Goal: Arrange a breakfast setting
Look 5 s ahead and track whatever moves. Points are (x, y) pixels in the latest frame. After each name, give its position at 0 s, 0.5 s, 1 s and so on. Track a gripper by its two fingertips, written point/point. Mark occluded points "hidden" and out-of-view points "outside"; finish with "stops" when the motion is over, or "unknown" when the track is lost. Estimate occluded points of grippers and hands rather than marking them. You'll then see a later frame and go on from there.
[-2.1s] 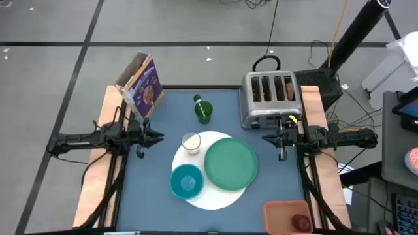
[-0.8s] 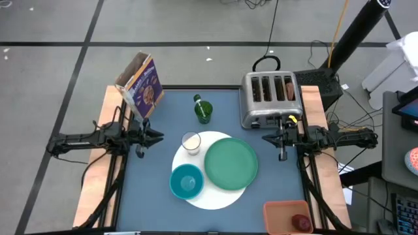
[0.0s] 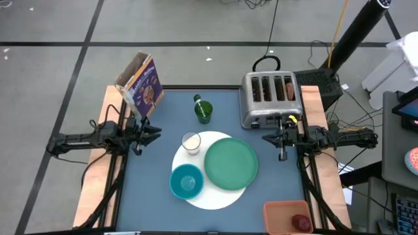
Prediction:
robot's left gripper: (162, 130)/(161, 135) (157, 122)/(154, 130) (159, 111)/(157, 122) (152, 86)/(156, 96) (136, 73)/(145, 80) (129, 75)/(140, 81) (126, 79)/(137, 84) (126, 85)/(136, 91) (129, 86)/(136, 91) (132, 88)/(135, 89) (136, 87)/(137, 87)

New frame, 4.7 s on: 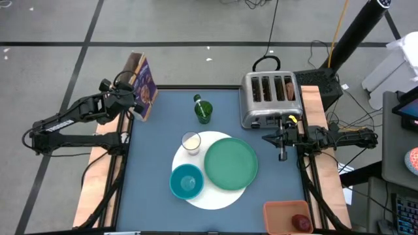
purple cereal box: (138, 87) (143, 86) (149, 84) (158, 73) (163, 64) (173, 66) (183, 69) (193, 73) (203, 82) (213, 91) (218, 97)
robot's left gripper: (133, 88)/(134, 89) (138, 86)/(139, 86) (141, 83)/(141, 83) (146, 75)/(147, 75) (149, 67)/(149, 67) (151, 63)/(151, 63) (157, 69)/(157, 70) (167, 81)/(167, 81) (178, 90)/(178, 90) (185, 98)/(185, 98) (184, 107)/(184, 107)
robot's right gripper: (261, 139)/(261, 138) (261, 139)/(261, 138) (261, 139)/(261, 138) (262, 138)/(262, 138) (264, 135)/(264, 135) (266, 134)/(266, 133) (266, 135)/(266, 131) (267, 133)/(267, 123) (267, 134)/(266, 122) (266, 133)/(265, 122) (261, 136)/(259, 124)

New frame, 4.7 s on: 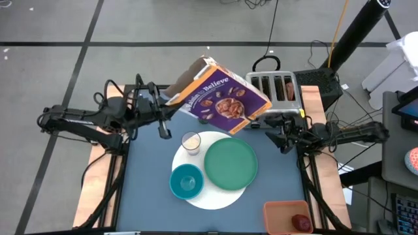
purple cereal box: (217, 95) (219, 98) (220, 102) (220, 103) (221, 104) (221, 105) (222, 107) (224, 110) (228, 117) (232, 123) (234, 133)
robot's left gripper: (184, 101)/(184, 101) (183, 108)/(183, 108) (182, 108)/(182, 108) (182, 108)/(182, 108) (182, 108)/(182, 108) (182, 109)/(182, 109) (183, 108)/(183, 110) (182, 105)/(183, 114) (169, 100)/(170, 110) (162, 109)/(162, 118) (164, 116)/(165, 124)
robot's right gripper: (264, 134)/(262, 122) (256, 138)/(255, 125) (248, 139)/(246, 125) (245, 138)/(244, 123) (238, 136)/(237, 121) (238, 134)/(237, 123) (238, 133)/(237, 123) (237, 133)/(237, 123) (245, 131)/(245, 121) (251, 138)/(250, 128) (255, 147)/(252, 138)

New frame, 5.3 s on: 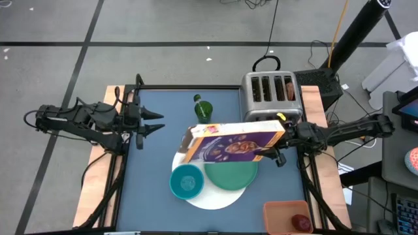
purple cereal box: (231, 142) (229, 151) (228, 153) (227, 154) (226, 155) (221, 158) (220, 159) (219, 160) (217, 161) stops
robot's right gripper: (254, 152)/(250, 142) (254, 157)/(250, 147) (255, 160)/(251, 151) (255, 160)/(251, 151) (256, 159)/(252, 150) (252, 160)/(248, 151) (251, 161)/(247, 151) (251, 160)/(247, 151) (251, 159)/(247, 149) (247, 160)/(243, 151) (246, 158)/(242, 148)

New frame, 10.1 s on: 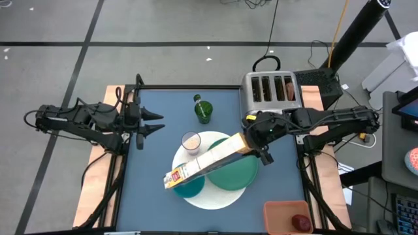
robot's left gripper: (164, 117)/(165, 125) (164, 117)/(165, 125) (164, 131)/(165, 139) (166, 152)/(166, 159) (169, 169)/(169, 176) (167, 171)/(168, 178) (172, 167)/(172, 174) (171, 161)/(172, 168) (175, 169)/(175, 169) (178, 173)/(178, 173) (178, 174)/(178, 174)

